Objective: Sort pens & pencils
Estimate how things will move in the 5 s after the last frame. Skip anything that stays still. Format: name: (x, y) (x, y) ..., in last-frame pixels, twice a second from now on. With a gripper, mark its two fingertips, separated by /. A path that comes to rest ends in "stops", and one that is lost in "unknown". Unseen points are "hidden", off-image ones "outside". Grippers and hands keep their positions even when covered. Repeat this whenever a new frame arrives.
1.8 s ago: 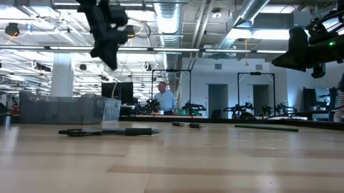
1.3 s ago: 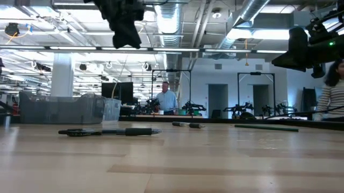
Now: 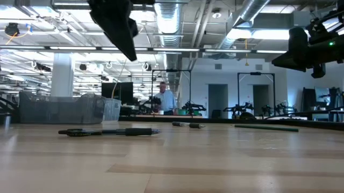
black gel pen: (110, 132) (110, 132) (110, 132) (110, 132) (109, 132) (108, 132) (106, 132) (106, 132) (108, 132) (104, 130) (99, 128)
robot's left gripper: (134, 59)/(132, 56) (118, 64)/(116, 60) (115, 78)/(108, 70) (107, 89)/(106, 82) (85, 133)/(81, 139) (95, 130)/(91, 137) (88, 138)/(87, 144) (88, 140)/(87, 143) (92, 140)/(91, 141) (106, 118)/(106, 118) (95, 75)/(95, 75)

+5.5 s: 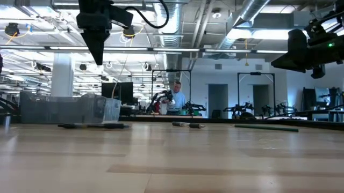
robot's left gripper: (99, 65)/(99, 65) (100, 65)/(99, 66) (107, 69)/(107, 69) (82, 96)/(79, 98) (84, 103)/(79, 104) (90, 104)/(87, 106) (88, 105)/(85, 107) (88, 105)/(84, 108) (88, 104)/(86, 107) (83, 111)/(79, 115) (79, 125)/(73, 130)

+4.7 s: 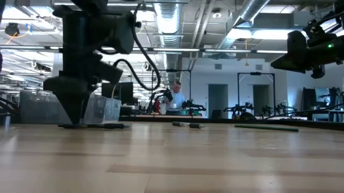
black gel pen: (94, 126) (94, 126) (94, 126) (94, 126) (94, 126) (94, 126) (94, 126) (102, 112) (106, 88) (80, 79) (59, 100)
robot's left gripper: (81, 118)/(76, 123) (80, 128)/(74, 132) (75, 134)/(71, 136) (75, 134)/(72, 136) (75, 134)/(74, 135) (76, 134)/(75, 135) (76, 134)/(75, 135) (93, 120)/(93, 120) (90, 90)/(89, 90) (59, 72)/(59, 72) (45, 94)/(44, 94)

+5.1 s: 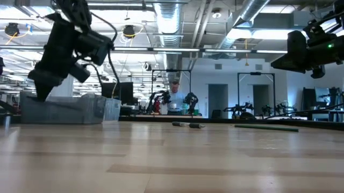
black gel pen: (55, 105) (53, 109) (54, 117) (55, 121) stops
robot's left gripper: (40, 99)/(40, 100) (37, 104)/(36, 105) (37, 103)/(36, 105) (36, 103)/(35, 105) (50, 98)/(49, 101) (120, 73)/(120, 73) (150, 71)/(150, 69) (179, 85)/(176, 89) (191, 101)/(185, 104) (187, 115)/(181, 119) (177, 123)/(171, 127)

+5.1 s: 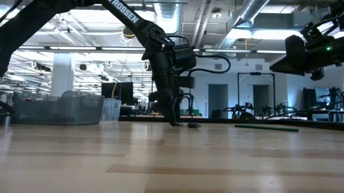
clear pen with black grip: (187, 125) (184, 125) (181, 126) stops
robot's left gripper: (178, 123)/(173, 127) (169, 126)/(163, 128) (163, 128)/(156, 131) (158, 129)/(148, 133) (155, 129)/(146, 134) (159, 127)/(151, 134) (165, 123)/(153, 130) (170, 123)/(158, 129) (166, 133)/(153, 136) (168, 132)/(158, 137) (169, 133)/(158, 137)

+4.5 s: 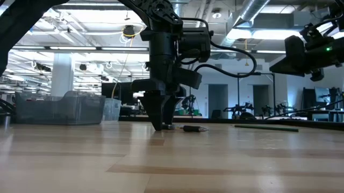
clear pen with black grip: (181, 128) (181, 128) (180, 128) (180, 128) (180, 128) (180, 128) (167, 114) (144, 86) (112, 74) (67, 86) (62, 97)
robot's left gripper: (168, 132)/(158, 137) (169, 133)/(158, 137) (167, 134)/(157, 136) (162, 138)/(156, 140) (161, 139)/(158, 140) (161, 139)/(160, 140) (157, 117)/(156, 117) (129, 86)/(128, 86) (107, 67)/(107, 67) (59, 85)/(58, 86) (53, 96)/(52, 96)

